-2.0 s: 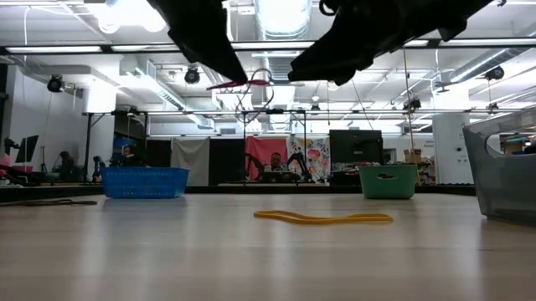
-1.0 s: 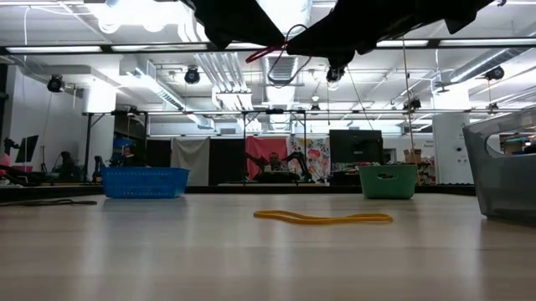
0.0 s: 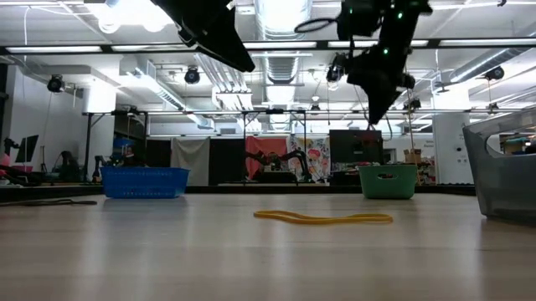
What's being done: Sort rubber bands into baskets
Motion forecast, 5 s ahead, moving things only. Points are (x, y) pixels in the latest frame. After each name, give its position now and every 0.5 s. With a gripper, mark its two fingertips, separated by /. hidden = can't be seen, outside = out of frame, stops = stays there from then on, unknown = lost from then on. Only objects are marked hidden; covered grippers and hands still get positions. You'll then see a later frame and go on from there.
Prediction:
red rubber band: (374, 132) (381, 154) hidden hidden hidden hidden hidden hidden hidden hidden hidden
robot's left gripper: (245, 68)/(251, 68) (232, 80)/(238, 80) (228, 86)/(234, 84) (221, 93)/(224, 90) (222, 92)/(226, 89) (225, 91)/(231, 86) (207, 106)/(213, 99) (106, 130)/(113, 131) (100, 132)/(109, 134) (95, 134)/(102, 135) (60, 165)/(67, 172)
robot's right gripper: (373, 122)/(373, 122) (389, 149)/(389, 149) (381, 149)/(382, 149) (379, 149)/(384, 149) (374, 144)/(382, 144) (360, 118)/(367, 120) (335, 82)/(338, 87) (321, 70)/(322, 75) (317, 75)/(318, 80) (316, 65)/(313, 73) (317, 67)/(314, 75)

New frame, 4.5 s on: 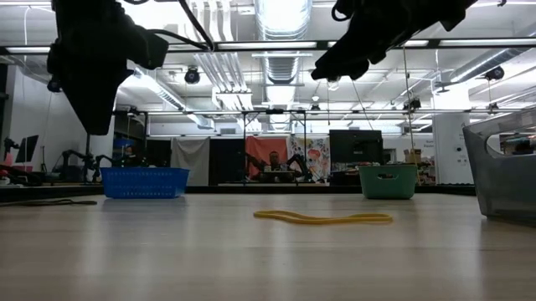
black rubber band: (47, 202) (47, 202) (47, 202) (47, 202) (72, 190) (128, 137) (169, 66) (223, 36) (285, 41) (317, 38) (320, 36)
robot's left gripper: (95, 134)/(102, 135) (60, 165)/(67, 172) (39, 183)/(48, 187) (32, 205)/(41, 208) (61, 195)/(61, 195) (143, 110)/(143, 110) (167, 40)/(167, 40) (219, 6)/(219, 5) (281, 13)/(281, 13) outside (317, 1)/(317, 0)
robot's right gripper: (316, 65)/(313, 73) (317, 67)/(314, 75) (317, 67)/(314, 75) (316, 67)/(314, 75) (317, 67)/(314, 75) (318, 71)/(316, 80) (320, 74)/(318, 83) (333, 51)/(325, 63) (306, 13)/(298, 29) (303, 22)/(296, 38) (301, 25)/(298, 31)

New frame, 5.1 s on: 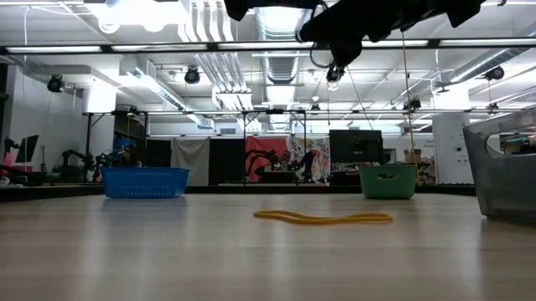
black rubber band: (319, 37) (376, 79) hidden hidden hidden hidden hidden hidden hidden hidden hidden
yellow rubber band: (322, 217) (322, 217) (322, 217) (322, 217) (322, 217) (322, 217) (322, 217) (322, 217) (322, 217) (312, 205) (265, 175)
robot's left gripper: (315, 1)/outside (298, 17)/(307, 5) (286, 33)/(293, 25) (286, 34)/(293, 27) (284, 49)/(283, 35) (278, 114)/(276, 108) (309, 166)/(306, 171) (304, 206)/(296, 216) (300, 229)/(296, 235) (296, 212)/(296, 212) (271, 134)/(271, 134)
robot's right gripper: (302, 30)/(301, 31) (351, 58)/(351, 58) (533, 32)/(533, 32) outside (518, 63)/(489, 81) outside/(411, 13) outside/(407, 7) outside/(405, 11) outside/(402, 9) outside/(397, 11) (410, 5)/(376, 30)

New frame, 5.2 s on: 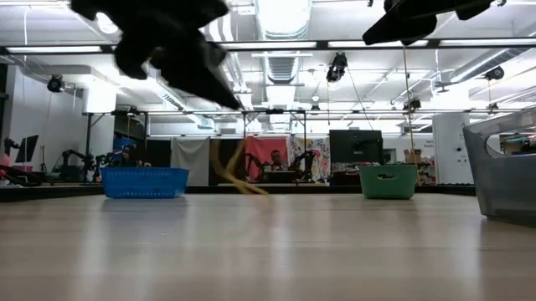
yellow rubber band: (237, 159) (175, 147) (151, 151) hidden hidden hidden hidden hidden hidden hidden hidden
robot's left gripper: (242, 107)/(242, 107) (182, 106)/(182, 106) (156, 131)/(156, 131) (157, 137)/(159, 140) (213, 83)/(214, 78) (214, 21)/(213, 11) (206, 26)/(203, 18) (155, 18)/(149, 9) (126, 19)/(116, 8) (126, 46)/(116, 36) (128, 57)/(118, 47)
robot's right gripper: (396, 11)/(367, 34) (369, 2)/(348, 23) (356, 23)/(340, 38) (355, 28)/(339, 44) (353, 33)/(339, 48) (337, 30)/(332, 38) (315, 43)/(311, 49) (331, 26)/(328, 34) (369, 19)/(363, 30) (396, 20)/(389, 32) (412, 11)/(403, 26)

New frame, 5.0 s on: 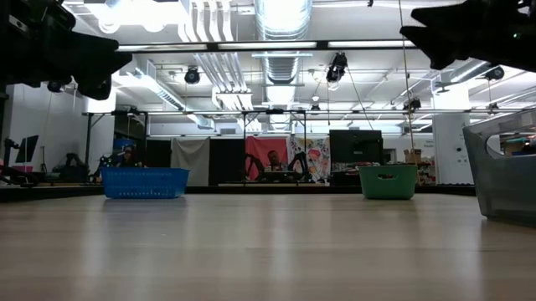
robot's left gripper: (128, 57)/(118, 47) (128, 56)/(118, 46) (129, 63)/(118, 55) (131, 73)/(121, 65) (132, 80)/(122, 72) (133, 84)/(122, 77) (133, 88)/(123, 82) stops
robot's right gripper: (412, 11)/(403, 26) (423, 5)/(413, 20) (428, 11)/(419, 24) (425, 40)/(415, 49) (422, 50)/(411, 63) stops

